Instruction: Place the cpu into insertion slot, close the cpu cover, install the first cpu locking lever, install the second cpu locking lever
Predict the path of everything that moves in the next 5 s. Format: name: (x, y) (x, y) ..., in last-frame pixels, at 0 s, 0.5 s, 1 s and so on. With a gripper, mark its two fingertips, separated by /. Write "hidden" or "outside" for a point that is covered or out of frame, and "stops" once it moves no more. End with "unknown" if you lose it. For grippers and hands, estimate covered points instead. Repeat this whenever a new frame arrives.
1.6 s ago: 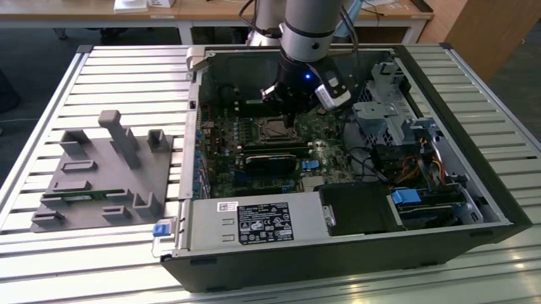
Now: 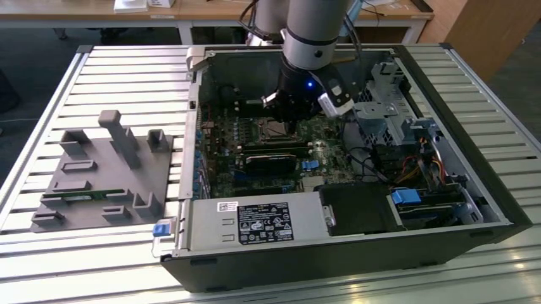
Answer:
gripper: (289, 135)/(289, 135) (289, 138)/(289, 138) (283, 139)/(282, 139) (278, 140)/(278, 140) (274, 142)/(274, 142) (272, 143)/(272, 143) (271, 140)/(271, 140) (270, 141)/(270, 141) (269, 143)/(269, 143) stops

